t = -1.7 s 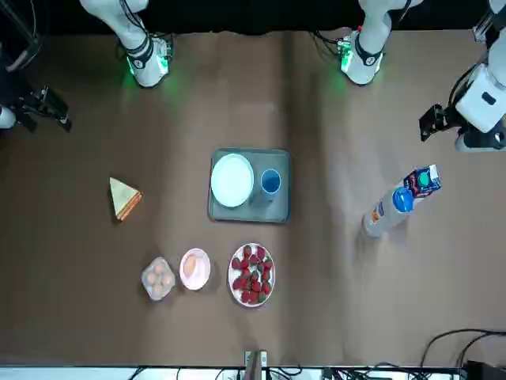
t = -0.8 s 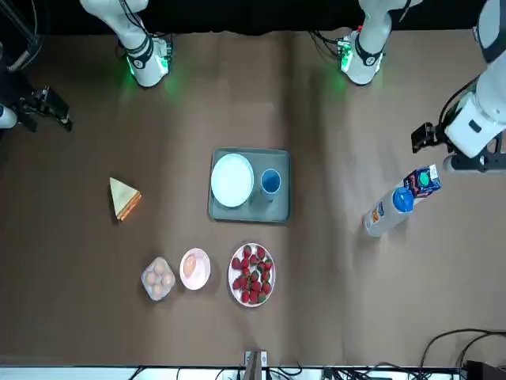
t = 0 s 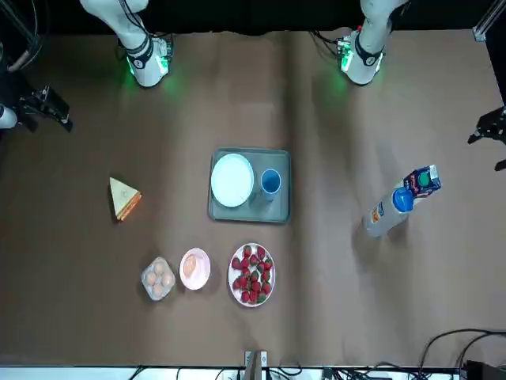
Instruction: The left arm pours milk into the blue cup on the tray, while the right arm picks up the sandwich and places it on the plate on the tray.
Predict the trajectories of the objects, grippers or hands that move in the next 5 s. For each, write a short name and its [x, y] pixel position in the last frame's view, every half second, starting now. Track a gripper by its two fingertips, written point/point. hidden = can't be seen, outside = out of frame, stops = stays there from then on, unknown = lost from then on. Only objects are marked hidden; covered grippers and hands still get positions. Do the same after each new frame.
left gripper: [70, 130]/[34, 131] [70, 130]/[34, 131] [73, 134]/[38, 134] [90, 163]/[62, 163] [113, 178]/[95, 182] [109, 183]/[96, 189] [114, 188]/[101, 198] [115, 190]/[102, 201] [117, 192]/[105, 203] [121, 192]/[111, 203] [124, 191]/[114, 201]
right gripper: [469, 142]/[496, 169] [466, 156]/[482, 186] [463, 169]/[470, 202] [461, 173]/[468, 207] [436, 167]/[439, 199] [420, 165]/[423, 199] [416, 171]/[423, 204] [412, 174]/[418, 207] [408, 177]/[414, 209] [405, 181]/[410, 207] [416, 173]/[419, 198]

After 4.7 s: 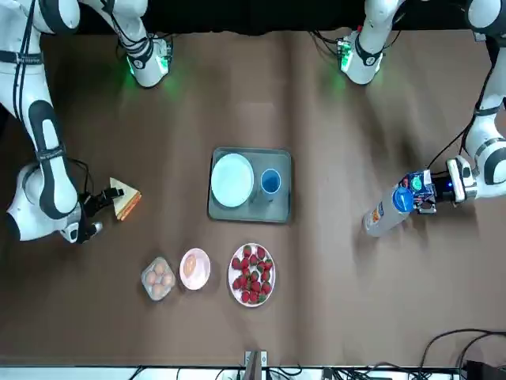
triangular sandwich: [124, 198] [126, 196] [127, 194] [128, 193] [155, 190] [190, 185] [220, 195] [229, 184] stops
blue milk carton with green cap: [414, 188] [432, 172] [450, 157] [440, 141] [363, 150] [322, 171] [301, 174] [298, 177] [298, 177] [298, 178] [305, 184]
left gripper: [123, 192]/[113, 203] [125, 190]/[115, 200] [126, 189]/[117, 197] [126, 188]/[119, 196] [152, 186]/[145, 194] [187, 182]/[183, 190] [219, 192]/[214, 197] [228, 183]/[224, 189] [232, 180]/[227, 185] [231, 180]/[224, 187] [198, 201]/[193, 207]
right gripper: [405, 184]/[409, 206] [426, 164]/[428, 191] [448, 143]/[448, 176] [441, 125]/[442, 160] [368, 138]/[370, 164] [323, 160]/[326, 184] [301, 163]/[305, 187] [299, 165]/[303, 188] [299, 165]/[303, 189] [299, 166]/[303, 190] [304, 173]/[309, 196]

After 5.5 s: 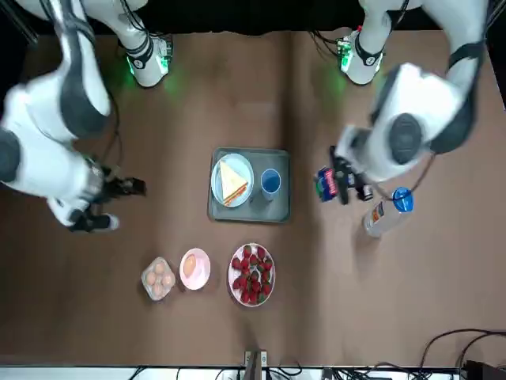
blue milk carton with green cap: [345, 180] [414, 167] [423, 175] [429, 184] [432, 191] [429, 190] stops
left gripper: [145, 186]/[134, 192] [108, 160]/[80, 163] [98, 146]/[66, 148] [90, 133]/[55, 135] [84, 123]/[48, 125] [85, 123]/[50, 123] [81, 131]/[46, 131] [72, 139]/[38, 136] [73, 140]/[40, 137] [75, 137]/[41, 134] [81, 135]/[47, 134]
right gripper: [345, 169]/[350, 194] [415, 151]/[419, 181] [423, 161]/[426, 189] [426, 173]/[428, 199] [427, 182]/[429, 206] [423, 183]/[426, 206] [420, 182]/[423, 207] [421, 177]/[426, 211] [443, 177]/[450, 211] [478, 171]/[491, 203] [490, 156]/[501, 196]

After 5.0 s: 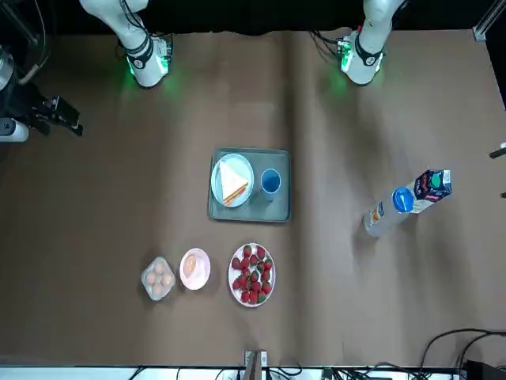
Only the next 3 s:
right gripper: [490, 156]/[501, 196] [426, 168]/[433, 210] [383, 167]/[403, 204] [372, 158]/[400, 176] [380, 149]/[410, 160] [391, 140]/[422, 146] [402, 132]/[435, 133]

